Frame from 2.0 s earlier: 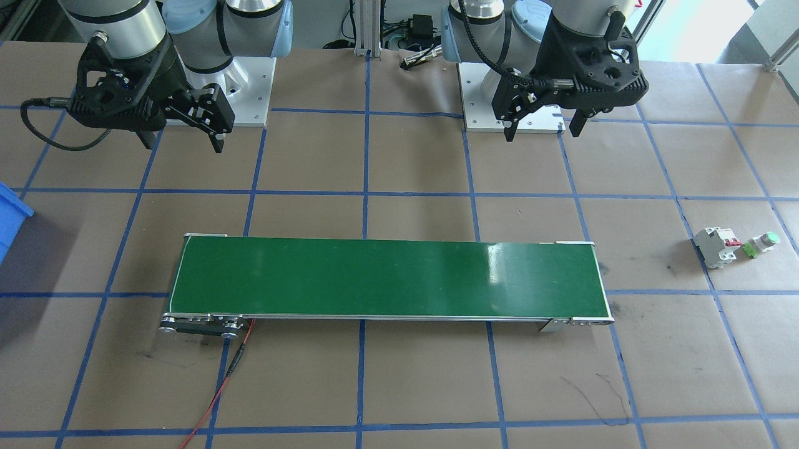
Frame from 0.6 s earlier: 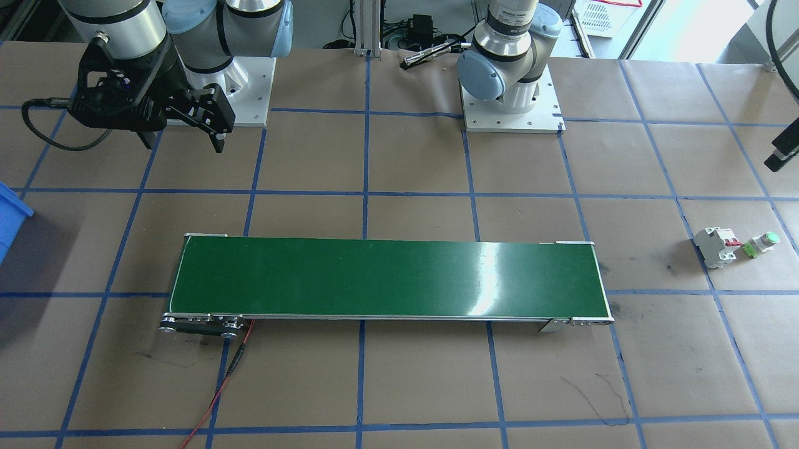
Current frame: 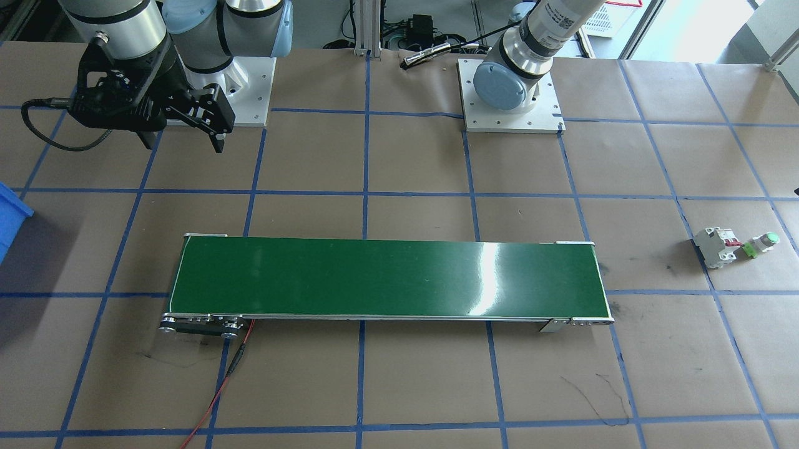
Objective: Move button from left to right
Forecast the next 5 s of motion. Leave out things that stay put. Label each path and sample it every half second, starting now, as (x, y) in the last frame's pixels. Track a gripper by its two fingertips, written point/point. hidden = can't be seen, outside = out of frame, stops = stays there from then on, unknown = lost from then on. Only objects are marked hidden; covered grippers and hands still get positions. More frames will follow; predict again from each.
green push button: (762, 244) (762, 244) (762, 244) (762, 244) (762, 244) (762, 244) (761, 244) (761, 244) (765, 243) (773, 236) (777, 224)
right gripper: outside outside (771, 218)/(798, 217) (766, 235)/(798, 234) (761, 243)/(798, 241) (754, 246)/(797, 242) (749, 248)/(795, 243) (750, 246)/(781, 243) (756, 243)/(778, 242) (766, 237)/(785, 235) (769, 225)/(788, 224)

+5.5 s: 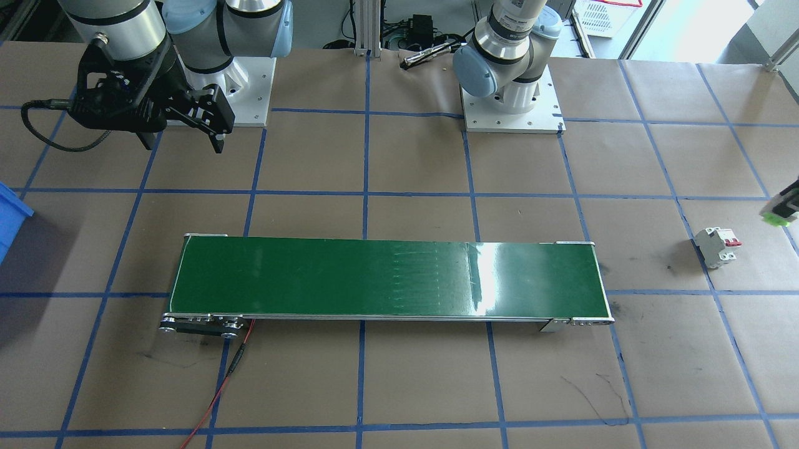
green push button: (780, 212) (695, 227) (613, 241) (597, 252) (584, 261) (580, 267) (557, 269) (524, 268) (491, 268) (457, 268) (422, 267)
left gripper: (150, 148)/(218, 152) (150, 148)/(218, 152) (150, 148)/(218, 152) (150, 148)/(218, 152) (150, 148)/(218, 152) (150, 148)/(218, 152) (157, 158)/(225, 161) (168, 173)/(234, 175) (187, 205)/(248, 203) (211, 248)/(266, 240) (222, 253)/(276, 245)
right gripper: (773, 213)/(791, 212) (688, 227)/(708, 228) (607, 240)/(627, 244) (593, 252)/(610, 256) (582, 260)/(597, 267) (580, 261)/(594, 274) (584, 267)/(614, 272) (592, 275)/(648, 265) (588, 263)/(673, 244) (563, 228)/(671, 209) (527, 207)/(618, 195)

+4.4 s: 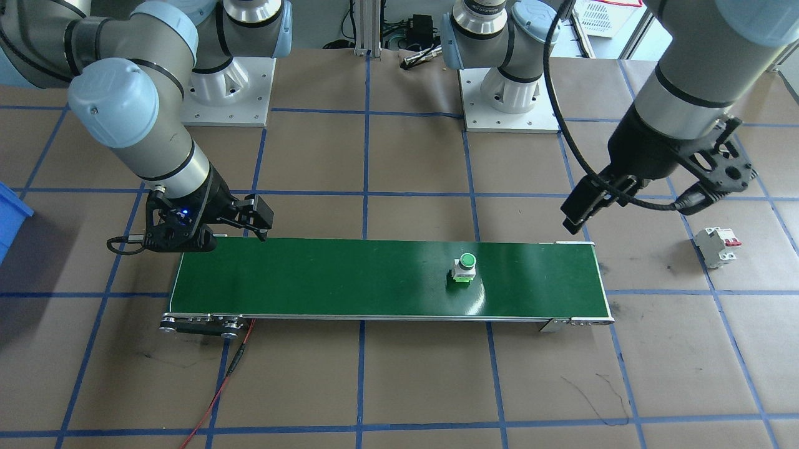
green push button: (464, 268) (429, 267) (394, 266) (359, 266) (324, 266) (287, 266) (235, 266) (183, 267) (141, 267) hidden hidden
left gripper: (208, 247)/(263, 239) (220, 252)/(274, 244) (231, 256)/(285, 249) (241, 261)/(294, 254) (250, 267)/(302, 261) (253, 272)/(304, 267) (208, 272)/(252, 267) (163, 272)/(200, 268) (126, 272)/(157, 268) outside outside
right gripper: (571, 232)/(682, 212) (534, 211)/(629, 198) (498, 190)/(576, 184) (484, 180)/(555, 177) (487, 178)/(558, 174) stops

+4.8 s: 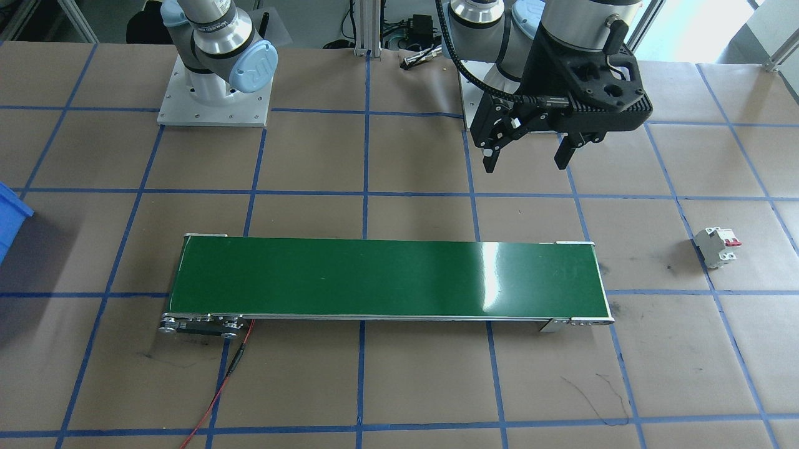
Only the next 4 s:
left gripper: outside outside outside outside outside outside (0, 161)/(34, 157) (74, 155)/(125, 153) (156, 149)/(228, 147)

